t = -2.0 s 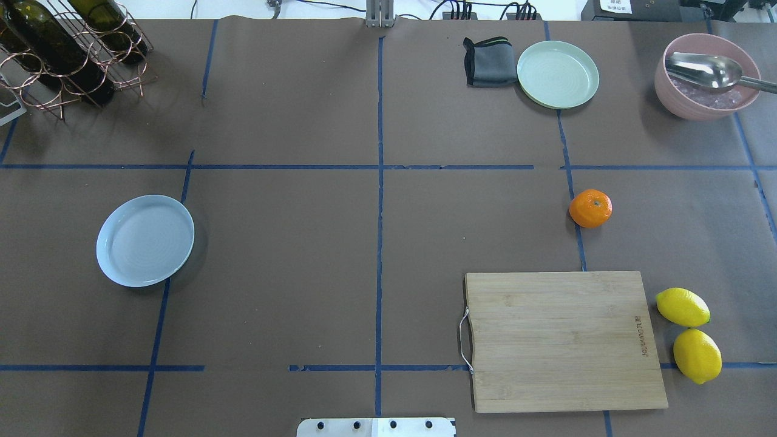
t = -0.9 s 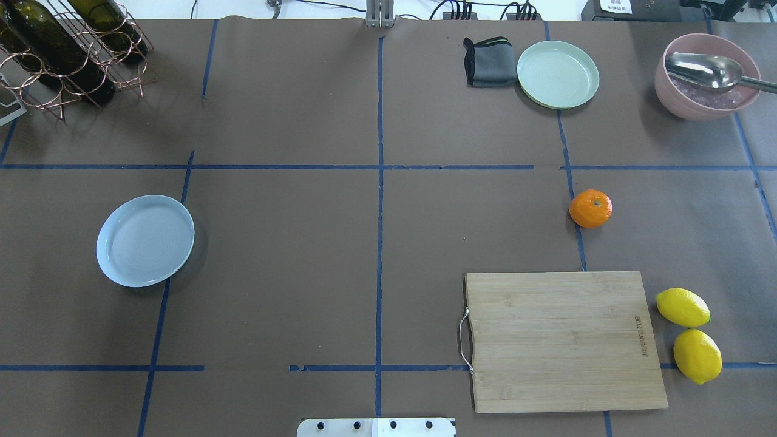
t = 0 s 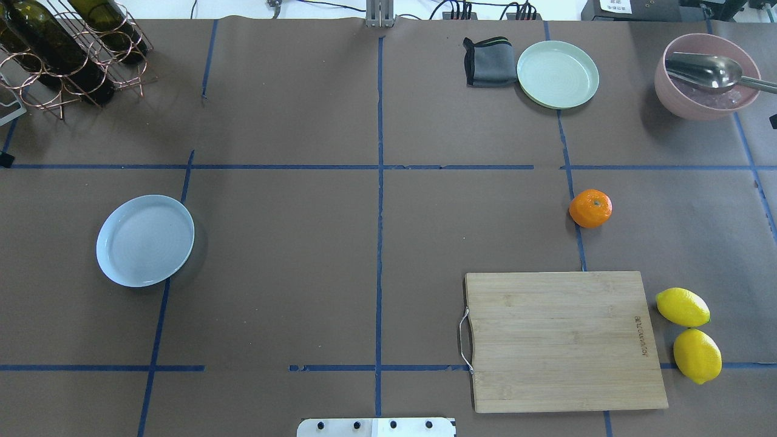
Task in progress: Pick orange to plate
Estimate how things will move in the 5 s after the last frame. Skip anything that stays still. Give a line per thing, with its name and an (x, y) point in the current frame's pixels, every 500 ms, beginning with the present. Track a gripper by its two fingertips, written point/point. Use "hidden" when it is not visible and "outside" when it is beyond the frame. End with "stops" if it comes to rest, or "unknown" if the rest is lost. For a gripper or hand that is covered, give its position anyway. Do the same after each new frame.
light blue plate: (146, 240) (146, 240) (146, 240) (146, 243) (146, 247) (171, 242) (251, 215) (331, 189) (359, 199) (385, 210) (384, 213)
robot's left gripper: outside/(14, 163) (53, 188)/(92, 192) (91, 217)/(127, 219) (96, 235)/(127, 238) (109, 239)/(117, 239) (99, 247)/(101, 247) (160, 195)/(161, 194) (281, 203)/(282, 202) (331, 217)/(332, 217) (346, 230)/(347, 229) (320, 221)/(340, 211)
robot's right gripper: (774, 124)/outside (753, 127)/outside (743, 130)/outside (741, 131)/outside (741, 131)/outside (732, 130)/(775, 128) (690, 130)/(733, 132) (633, 136)/(678, 139) (611, 145)/(657, 149) (606, 149)/(652, 152) (594, 159)/(640, 160)

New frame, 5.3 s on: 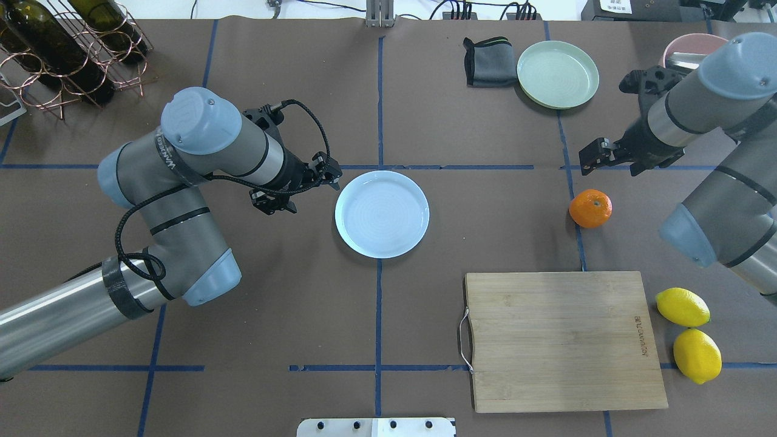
orange: (590, 209) (590, 209) (590, 209) (592, 209) (589, 207) (569, 196) (516, 188) (440, 198) (405, 208) (387, 213) (386, 215)
robot's left gripper: (301, 209)/(336, 190) (274, 186)/(317, 168) (266, 184)/(308, 166) (260, 186)/(303, 168) (255, 181)/(298, 163) (217, 159)/(264, 151) (139, 137)/(187, 147) (94, 143)/(142, 158) (42, 133)/(91, 150) (7, 134)/(59, 148) outside/(12, 150)
robot's right gripper: (584, 171)/(630, 171) (569, 194)/(614, 192) (573, 203)/(618, 200) (573, 208)/(616, 205) (572, 207)/(607, 204) (554, 195)/(590, 193) (498, 180)/(534, 180) (422, 194)/(458, 195) (379, 206)/(415, 205) (366, 208)/(403, 207) (367, 190)/(413, 189)

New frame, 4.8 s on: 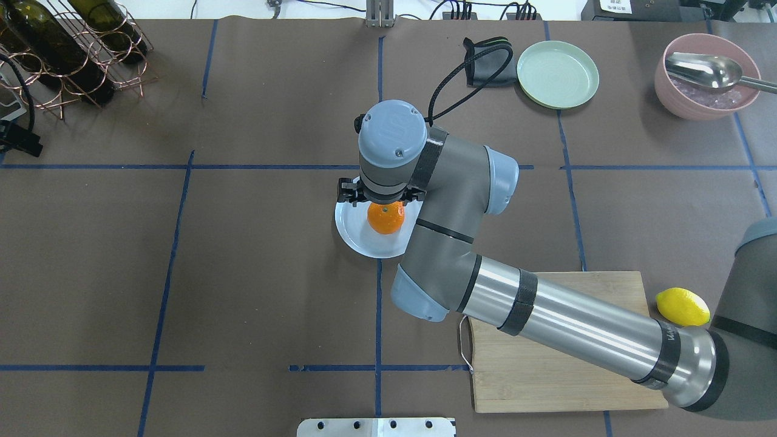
robot's left gripper: outside/(34, 151) outside outside outside outside outside outside outside outside outside outside
robot's right gripper: (359, 200)/(404, 199) (421, 171)/(471, 164) (567, 142)/(618, 127) (701, 131)/(750, 113) outside outside outside stops

